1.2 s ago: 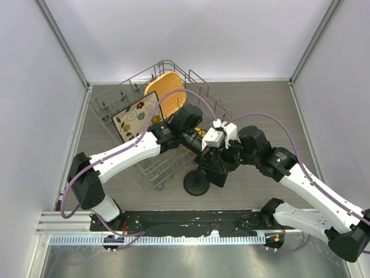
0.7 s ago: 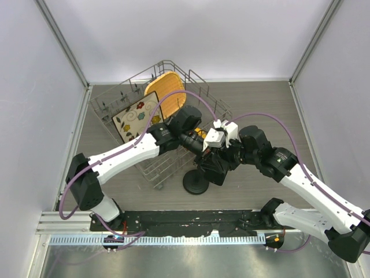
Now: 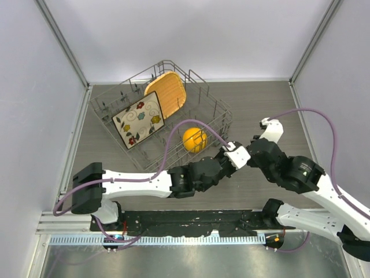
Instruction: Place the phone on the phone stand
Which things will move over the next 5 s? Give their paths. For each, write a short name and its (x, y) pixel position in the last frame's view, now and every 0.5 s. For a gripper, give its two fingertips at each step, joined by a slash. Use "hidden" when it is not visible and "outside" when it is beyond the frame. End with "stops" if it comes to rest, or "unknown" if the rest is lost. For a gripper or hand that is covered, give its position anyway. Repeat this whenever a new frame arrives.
black phone: hidden hidden hidden (213, 146) (210, 144) (189, 118) (88, 98) hidden hidden hidden hidden
black phone stand with round base: hidden (231, 171) (209, 154) (204, 162) (205, 167) (190, 148) (105, 126) (89, 135) (117, 139) (92, 164) (93, 170)
robot's left gripper: (239, 148)/(241, 151) (239, 150)/(243, 152) (220, 131)/(223, 132) (217, 140)/(219, 141) (213, 145)/(215, 147) (210, 106)/(213, 107) (102, 73)/(106, 73) (58, 105)/(62, 103) (88, 100)/(92, 98) (67, 137)/(69, 135) (62, 153)/(63, 149)
robot's right gripper: (247, 152)/(248, 152) (246, 157)/(247, 157) (238, 167)/(250, 167) (239, 157)/(252, 157) (244, 153)/(257, 152) (246, 151)/(259, 151) (245, 150)/(259, 149) (238, 148)/(253, 146) (241, 149)/(255, 147) (239, 150)/(253, 147) (233, 152)/(247, 148)

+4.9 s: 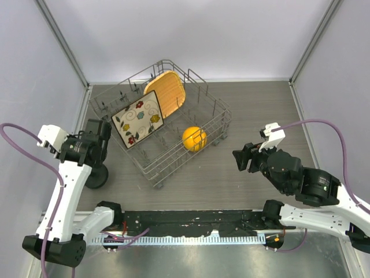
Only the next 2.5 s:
black phone stand with round base: (93, 169) (94, 171) (89, 177) (88, 181) stops
robot's left gripper: (61, 152)/(62, 149) (63, 157)/(64, 154) (58, 162)/(59, 159) (55, 169)/(60, 154) (45, 168)/(51, 141) (73, 107)/(88, 95)

